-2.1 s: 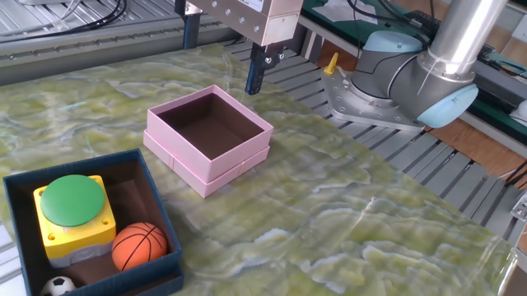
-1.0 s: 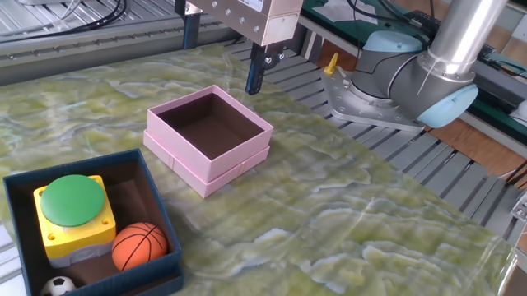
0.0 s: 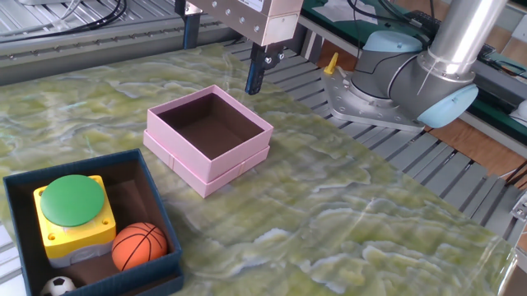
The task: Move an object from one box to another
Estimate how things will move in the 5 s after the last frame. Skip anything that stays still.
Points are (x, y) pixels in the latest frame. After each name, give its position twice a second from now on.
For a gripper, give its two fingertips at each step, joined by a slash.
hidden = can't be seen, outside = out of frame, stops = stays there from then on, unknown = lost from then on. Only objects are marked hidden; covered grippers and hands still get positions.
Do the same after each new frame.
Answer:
robot gripper: (189, 49)/(251, 93) (183, 52)/(244, 97) (178, 58)/(234, 100) (181, 63)/(225, 97) (189, 70)/(214, 90) (197, 76)/(204, 82) (194, 74)/(202, 80) (180, 58)/(224, 90) (180, 61)/(219, 90) (188, 63)/(216, 86) (198, 73)/(214, 86)

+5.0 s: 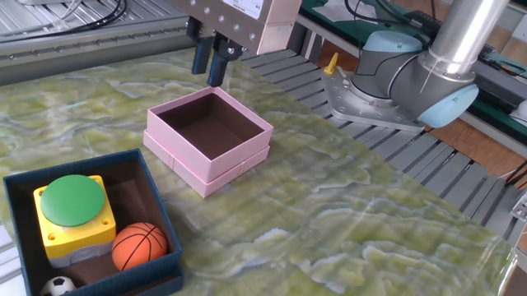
robot gripper: (198, 73)/(214, 86) (201, 73)/(224, 88) (205, 73)/(237, 91) (203, 76)/(237, 95) (181, 79)/(218, 97) (159, 101)/(199, 119) (137, 123)/(180, 141) (111, 139)/(155, 161) (79, 148)/(124, 180) (48, 157)/(93, 198) (40, 154)/(75, 201)

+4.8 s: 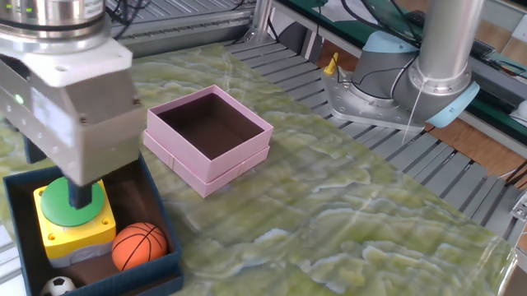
robot gripper: (35, 160)/(81, 206) (46, 145)/(66, 195) (35, 152)/(47, 206) (36, 176)/(47, 234) (53, 176)/(63, 234) (63, 182)/(73, 239) (67, 188)/(76, 246) (67, 192)/(76, 250) (68, 196)/(77, 253) (70, 197)/(79, 254) (72, 198)/(81, 255)

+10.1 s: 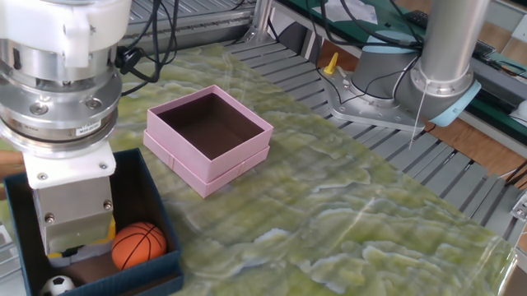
yellow and grey switch box with green push button: (76, 220) (73, 214) (78, 216) (80, 213) (80, 205) (79, 198) (78, 191) (86, 175) (103, 150) (125, 132) (148, 114)
robot gripper: (65, 191)/(71, 255) (67, 190)/(72, 245) (71, 192)/(78, 245) (70, 187)/(77, 241) (66, 177)/(73, 233) (62, 169)/(71, 225) (58, 160)/(69, 218) (65, 144)/(77, 200) (81, 117)/(98, 171) (98, 101)/(124, 149) (116, 85)/(150, 127)

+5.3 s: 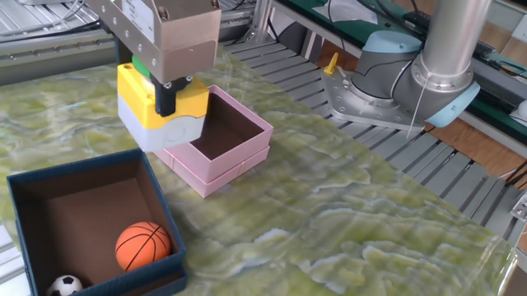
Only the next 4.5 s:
yellow and grey switch box with green push button: (161, 104) (159, 105) (155, 106) (154, 104) (154, 103) (168, 98) (191, 91) (201, 90) stops
robot gripper: (126, 76)/(166, 114) (123, 78)/(163, 116) (119, 79)/(160, 118) (116, 78)/(162, 115) (116, 76)/(165, 113) (130, 73)/(180, 107) (156, 68)/(204, 99) (168, 67)/(214, 97) (169, 68)/(216, 98) (169, 70)/(218, 98)

